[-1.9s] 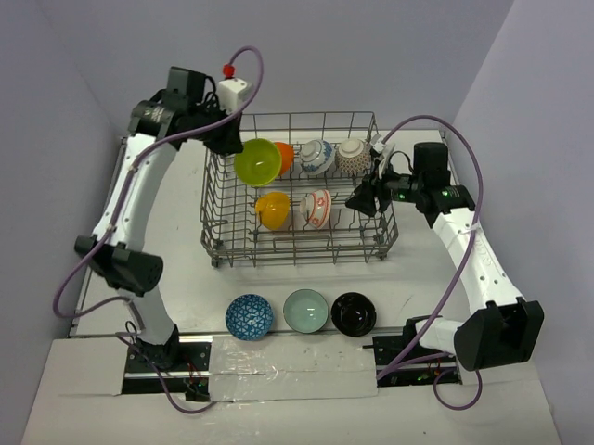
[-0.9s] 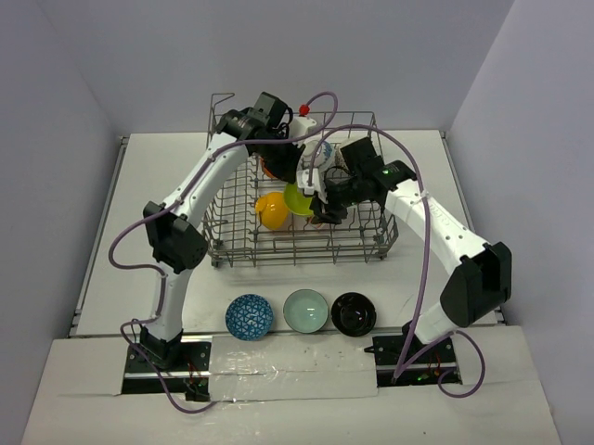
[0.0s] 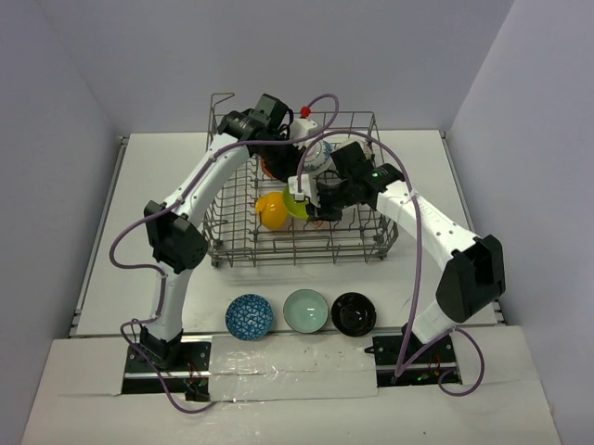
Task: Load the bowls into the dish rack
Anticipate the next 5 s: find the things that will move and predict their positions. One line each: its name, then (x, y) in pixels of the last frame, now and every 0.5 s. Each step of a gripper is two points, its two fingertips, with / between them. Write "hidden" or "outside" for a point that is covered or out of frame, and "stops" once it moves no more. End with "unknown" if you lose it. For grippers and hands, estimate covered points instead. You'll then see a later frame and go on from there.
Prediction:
lime green bowl: (300, 201) (300, 201) (299, 200) (302, 196) (305, 193) (309, 188) (332, 180) (343, 187) (350, 192) (347, 196) (347, 197)
robot's left gripper: (295, 182)/(295, 183) (296, 182)/(297, 182) (297, 181)/(297, 181) (296, 179)/(297, 180) (293, 179)/(297, 183) (278, 169)/(285, 174) (237, 154)/(245, 159) (190, 167)/(201, 169) (170, 172)/(181, 173) stops
robot's right gripper: (310, 220)/(309, 215) (309, 219)/(308, 215) (306, 217)/(306, 214) (305, 216)/(305, 213) (309, 208)/(309, 206) (307, 204)/(308, 202) (325, 195)/(326, 194) (337, 196)/(338, 195) (346, 192)/(346, 192) stops

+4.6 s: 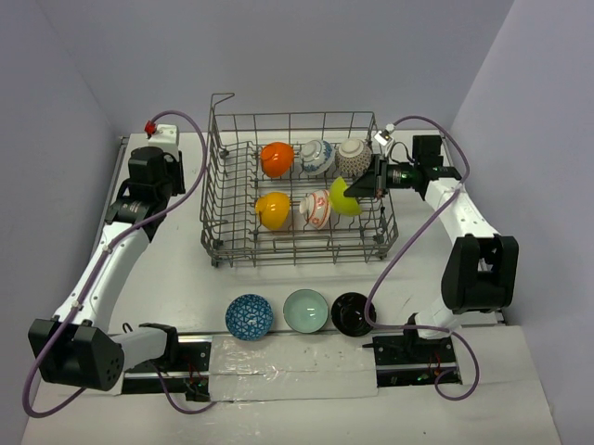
robot's right gripper: (344, 193)/(345, 193) (348, 192)/(348, 192) (350, 192)/(350, 192) (351, 189)/(351, 189) (351, 189)/(350, 189) (351, 187)/(350, 187) (353, 187)/(353, 187) (355, 187)/(355, 188) stops

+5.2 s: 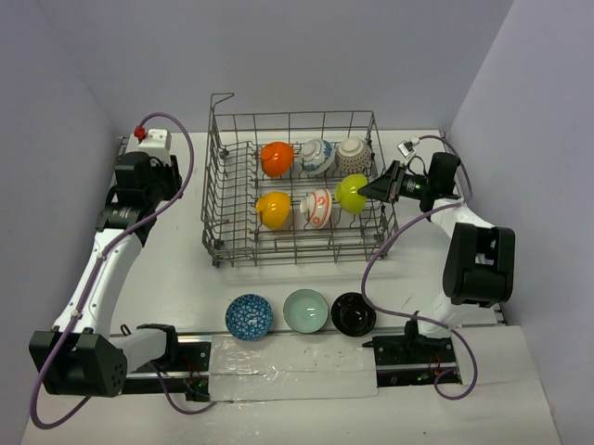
lime green bowl: (352, 193) (353, 195) (353, 195) (353, 196) (352, 201) (351, 207) stops
robot's left gripper: (170, 178)/(181, 179) (172, 180)/(183, 181) (171, 180)/(183, 181) (172, 181)/(183, 181) (173, 183)/(184, 184) (173, 183)/(184, 184) (173, 186)/(183, 187) (165, 191)/(176, 192) (153, 198)/(164, 198) (139, 200)/(150, 199) (135, 202)/(145, 201)
robot's right gripper: (358, 190)/(360, 191) (360, 193)/(362, 195) (361, 191)/(365, 193) (363, 191)/(368, 192) (365, 195)/(370, 197) (366, 193)/(371, 195) (370, 187)/(376, 186) (356, 212)/(361, 203) (322, 267)/(321, 255) (309, 312)/(304, 299) (286, 320)/(280, 307)

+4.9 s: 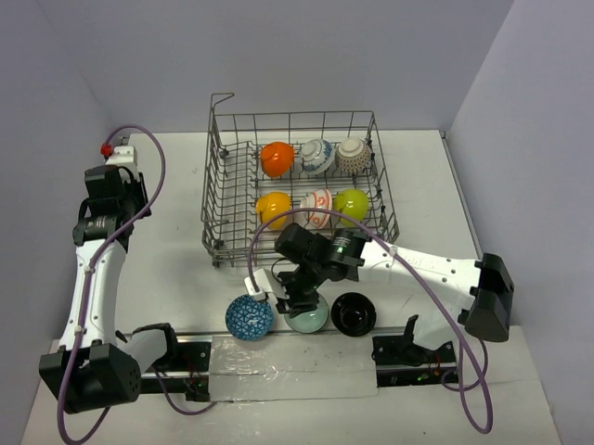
robot's right gripper: (291, 318)/(285, 305) (276, 331)/(270, 319) (267, 340)/(261, 331) (262, 340)/(256, 331) (262, 345)/(257, 336) (263, 346)/(258, 338) (261, 343)/(256, 334) (260, 341)/(256, 333) (259, 339)/(257, 336) (258, 337)/(257, 334) (255, 333)/(254, 330)

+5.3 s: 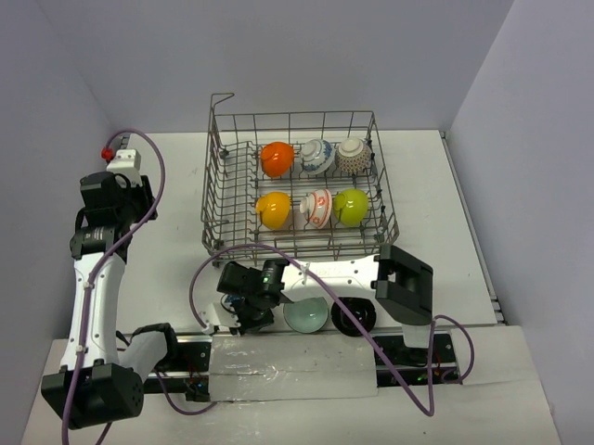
patterned bowl, blue inside and red-white outside: (244, 307) (247, 300) (250, 289) (251, 282) (252, 282) (253, 255) (255, 227) (256, 209) (252, 203) (248, 197) (246, 178)
robot's right gripper: (256, 329)/(254, 327) (257, 319)/(256, 318) (264, 312)/(264, 311) (261, 296)/(261, 295) (262, 298)/(262, 297) (268, 256)/(268, 255) (264, 227)/(264, 226) (262, 205)/(262, 204) (256, 203)/(256, 203) (250, 194)/(250, 194) (251, 167)/(251, 167)

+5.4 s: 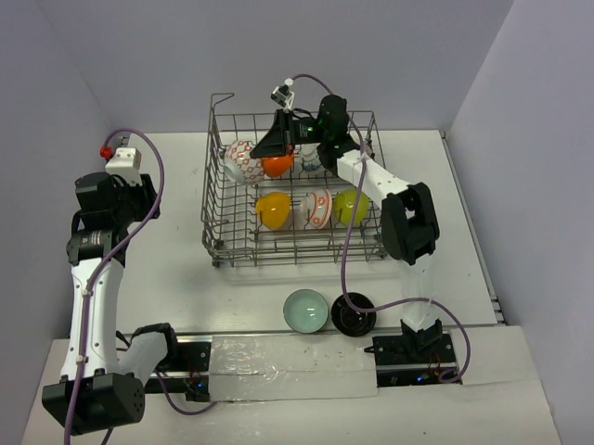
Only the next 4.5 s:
patterned bowl, blue inside and red-white outside: (244, 162) (247, 164) (248, 172) (245, 179) (239, 183) (232, 188) (233, 195) (235, 195) stops
robot's right gripper: (250, 154)/(250, 154) (253, 150)/(253, 150) (252, 162)/(252, 162) (245, 170)/(245, 171) (239, 173)/(239, 173) (233, 176)/(233, 176) (235, 185)/(236, 186) (238, 187)/(239, 188) (247, 185)/(249, 186) (253, 186)/(256, 187)

